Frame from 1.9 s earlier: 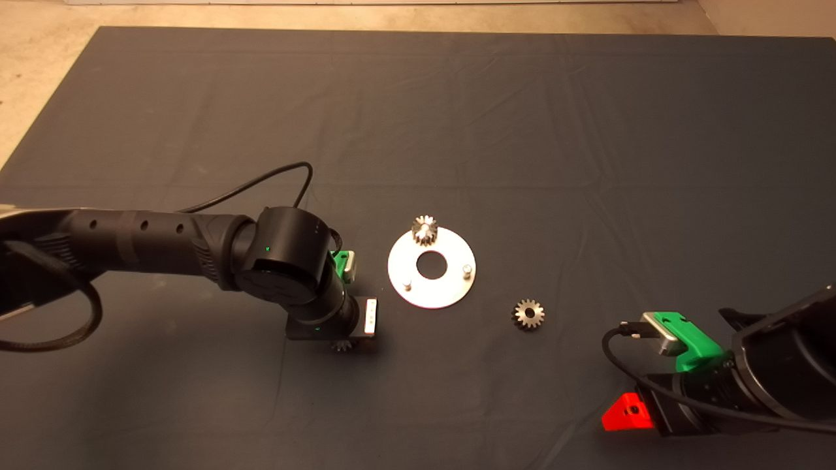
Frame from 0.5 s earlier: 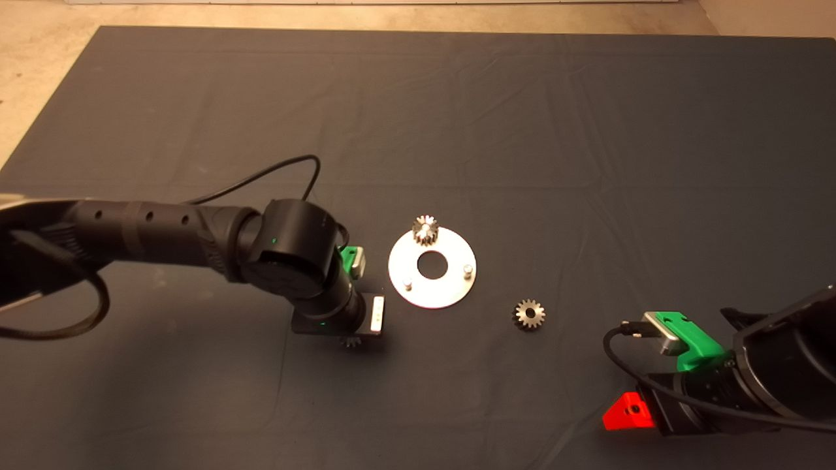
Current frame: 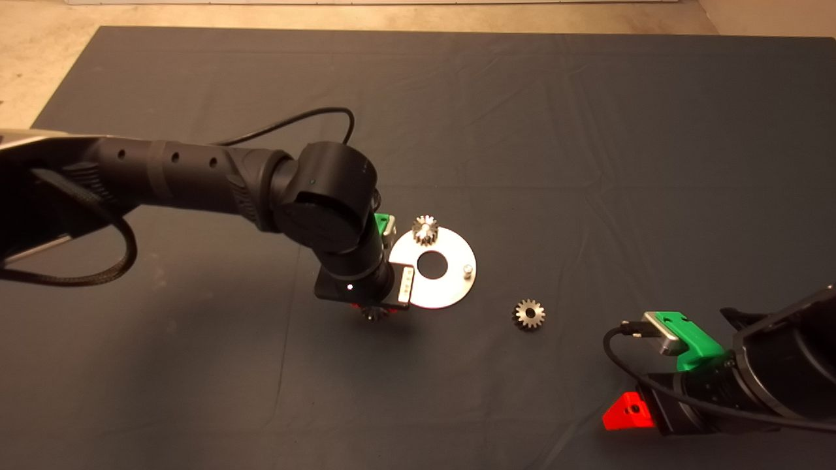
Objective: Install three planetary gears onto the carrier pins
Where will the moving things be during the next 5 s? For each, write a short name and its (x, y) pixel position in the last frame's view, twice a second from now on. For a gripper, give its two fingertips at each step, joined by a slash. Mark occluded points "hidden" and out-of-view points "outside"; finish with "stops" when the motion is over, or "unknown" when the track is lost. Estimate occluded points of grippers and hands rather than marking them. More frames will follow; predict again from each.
small steel gear: (374, 309) (404, 289) (410, 282) (406, 277) (400, 275) (399, 275) (400, 276) (402, 277) (405, 280) (407, 284) (410, 288)
left gripper: (358, 305)/(389, 311) (387, 285)/(419, 291) (394, 278)/(425, 284) (391, 273)/(422, 278) (384, 270)/(415, 275) (383, 270)/(414, 275) (385, 272)/(416, 277) (387, 273)/(418, 278) (389, 276)/(420, 281) (392, 280)/(423, 286) (394, 284)/(425, 290)

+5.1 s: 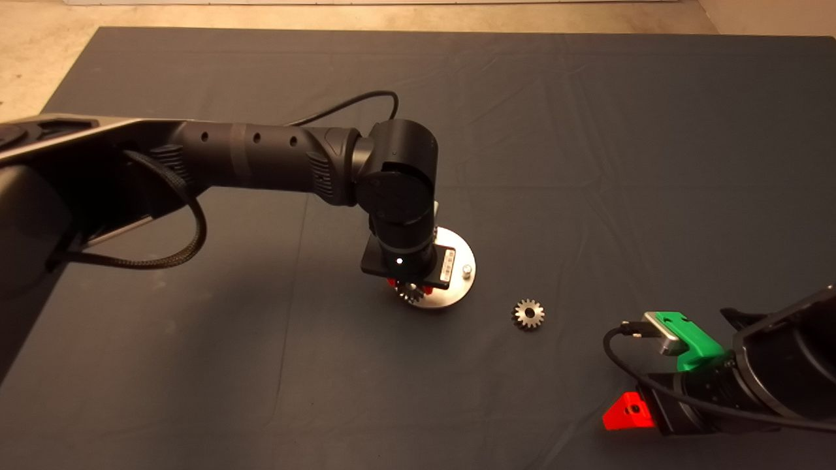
small steel gear: (410, 289) (409, 292) (406, 292) (401, 291) (401, 290) (397, 279) stops
left gripper: (395, 285)/(426, 291) (393, 289)/(426, 295) (391, 289)/(423, 295) (385, 287)/(417, 294) (385, 286)/(416, 292) (380, 274)/(413, 280) stops

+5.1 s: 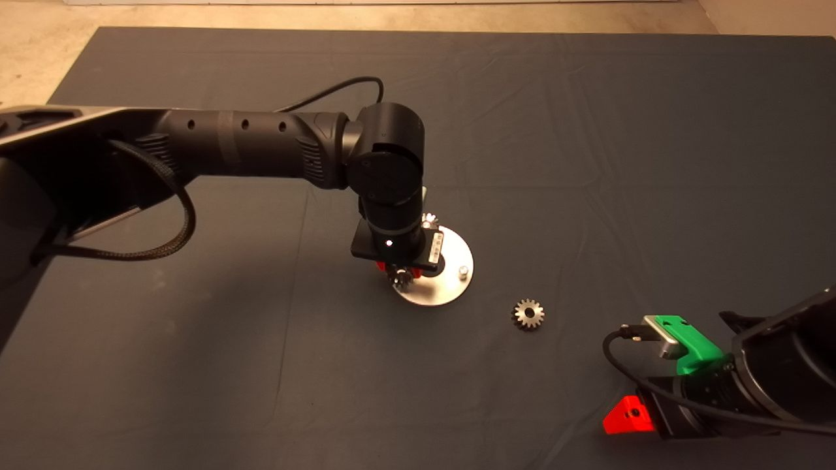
left gripper: (384, 270)/(417, 277) (384, 270)/(417, 277) (381, 272)/(418, 279) (366, 275)/(410, 284) (317, 290)/(370, 300) (278, 342)/(301, 350) (243, 389)/(241, 394) (240, 398)/(239, 403) (239, 404)/(237, 410) (227, 411)/(225, 417) (214, 414)/(211, 421)
right gripper: (605, 430)/(604, 422) (605, 430)/(604, 422) (605, 430)/(604, 422) (604, 428)/(602, 420) (600, 419)/(597, 411) (537, 355)/(533, 348) (482, 299)/(478, 292) (484, 299)/(481, 292) (493, 304)/(489, 298) (502, 303)/(498, 296) (504, 312)/(502, 300)

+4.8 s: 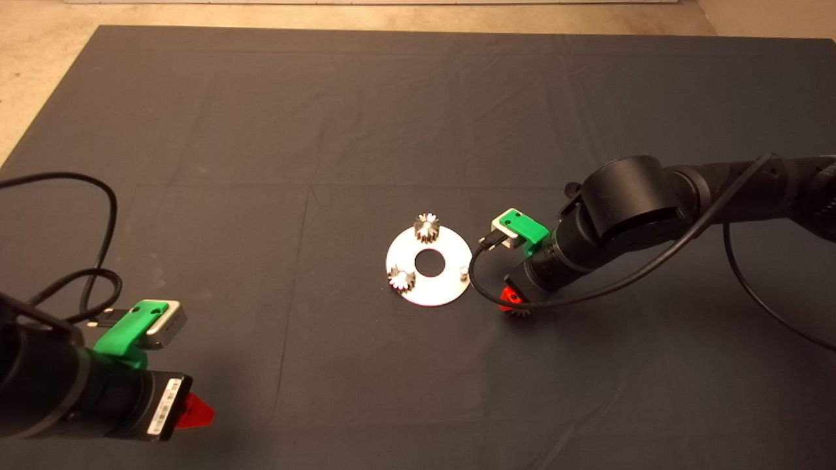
small steel gear: (520, 303) (520, 303) (520, 303) (520, 303) (520, 303) (519, 304) (517, 307) (515, 307) (506, 300) (486, 288) (477, 283)
left gripper: (214, 414)/(212, 420) (213, 414)/(210, 421) (212, 415)/(209, 421) (210, 415)/(208, 422) (210, 416)/(208, 423) (207, 419)/(204, 426) (202, 422)/(200, 428) stops
right gripper: (504, 311)/(500, 302) (505, 315)/(504, 298) (505, 320)/(507, 295) (506, 324)/(511, 292) (508, 327)/(514, 291) (510, 326)/(514, 293) (511, 324)/(513, 294) (510, 325)/(511, 294) (502, 319)/(503, 287) (484, 307)/(485, 275) (475, 301)/(476, 270)

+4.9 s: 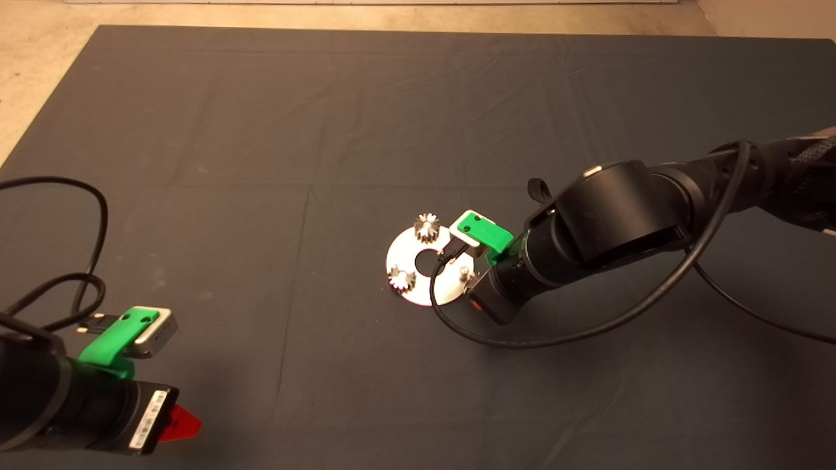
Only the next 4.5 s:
small steel gear: (478, 286) (475, 274) (473, 261) (471, 264) (468, 269) stops
left gripper: (201, 423)/(199, 430) (196, 425)/(193, 431) (191, 427)/(188, 433) (191, 430)/(188, 436) (190, 435)/(187, 442) (188, 439)/(185, 445) stops
right gripper: (475, 304)/(477, 273) (473, 291)/(474, 261) (470, 278)/(472, 249) (468, 280)/(470, 252) (465, 284)/(467, 256) stops

